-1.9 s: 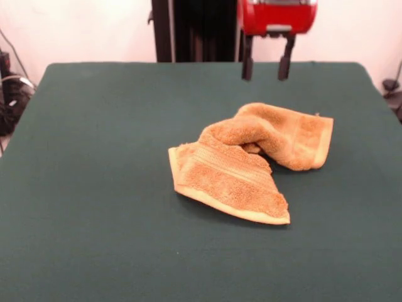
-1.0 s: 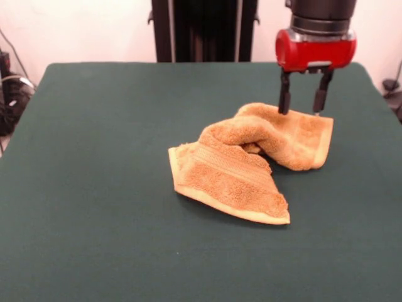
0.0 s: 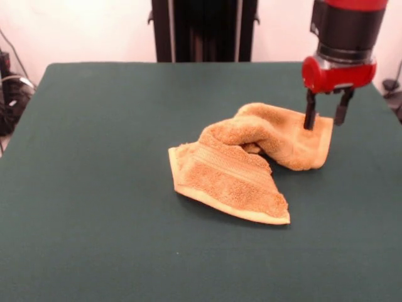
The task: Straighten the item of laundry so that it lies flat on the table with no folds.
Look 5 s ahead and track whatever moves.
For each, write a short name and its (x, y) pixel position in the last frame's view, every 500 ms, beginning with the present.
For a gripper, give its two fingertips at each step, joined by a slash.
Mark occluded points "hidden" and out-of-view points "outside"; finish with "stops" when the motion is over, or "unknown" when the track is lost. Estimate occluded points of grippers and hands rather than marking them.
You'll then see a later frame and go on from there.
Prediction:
gripper: (336, 127)/(315, 130) (334, 140)/(313, 143) (334, 140)/(314, 143) (340, 133)/(321, 137) (337, 129)/(319, 132) (337, 129)/(320, 132) (336, 126)/(320, 128) (330, 121)/(315, 123) (314, 130)/(298, 131) (310, 134)/(293, 135) (310, 134)/(293, 135)

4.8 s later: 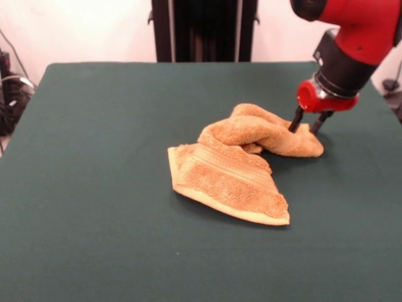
gripper: (310, 134)/(293, 135) (305, 137)/(303, 137) (305, 137)/(305, 137) (305, 137)/(305, 137) (301, 131)/(301, 131) (324, 106)/(324, 106) (331, 96)/(331, 96) (307, 108)/(307, 108) (290, 123)/(290, 123) (302, 129)/(302, 129) (310, 133)/(310, 133)

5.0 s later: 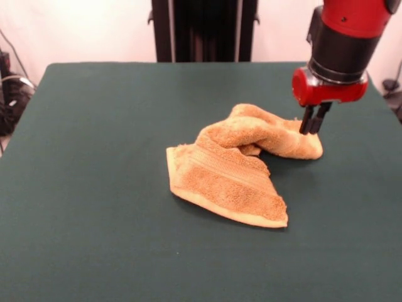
orange towel: (242, 162) (242, 162) (241, 163) (241, 163) (240, 163) (240, 164) (240, 165) (240, 165) (240, 165) (229, 168) (205, 174)
gripper: (310, 133)/(310, 133) (303, 126)/(303, 126) (293, 122)/(293, 122) (310, 121)/(290, 124) (312, 124)/(292, 127) (312, 132)/(292, 135) (311, 133)/(291, 136) (297, 136)/(297, 136) (297, 136)/(297, 136) (290, 127)/(290, 127) (266, 104)/(266, 104)

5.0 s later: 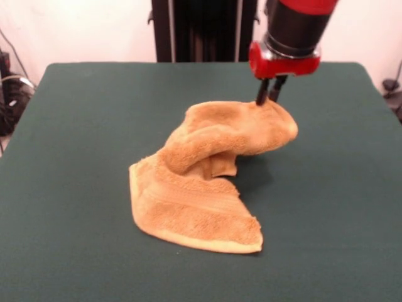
orange towel: (205, 174) (199, 175) (189, 175) (180, 166) (178, 161) (178, 163) (176, 160) (168, 138) (164, 125) (162, 109) (161, 103)
gripper: (269, 105)/(269, 105) (252, 101)/(252, 101) (225, 95)/(224, 95) (168, 70)/(168, 70) (154, 61)/(153, 60) (167, 78)/(167, 78) (174, 69)/(174, 69) (165, 45)/(165, 45) (159, 44)/(159, 44) (175, 46)/(175, 46) (190, 48)/(189, 48)

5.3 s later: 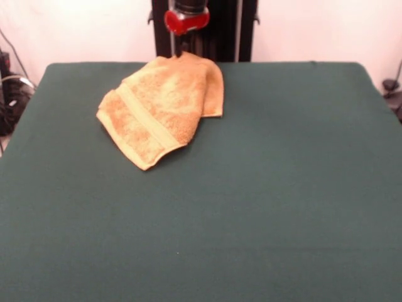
gripper: (184, 55)/(183, 55) (181, 57)/(180, 57) (176, 55)/(176, 55) (174, 53)/(172, 54) (177, 49)/(164, 52) (177, 45)/(163, 47) (185, 39)/(169, 41) (205, 51)/(189, 54) (220, 59)/(204, 64) (228, 65)/(211, 70) (234, 73)/(218, 79)

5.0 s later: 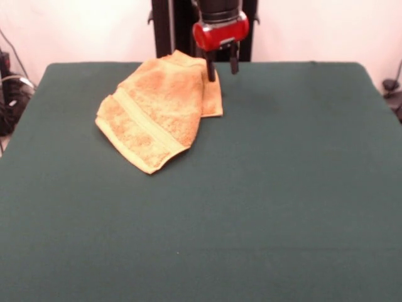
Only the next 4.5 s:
gripper: (235, 75)/(219, 80) (236, 83)/(236, 83) (237, 92)/(237, 92) (233, 101)/(233, 101) (221, 108)/(221, 108) (211, 110)/(211, 110) (211, 113)/(211, 113) (216, 117)/(216, 117) stops

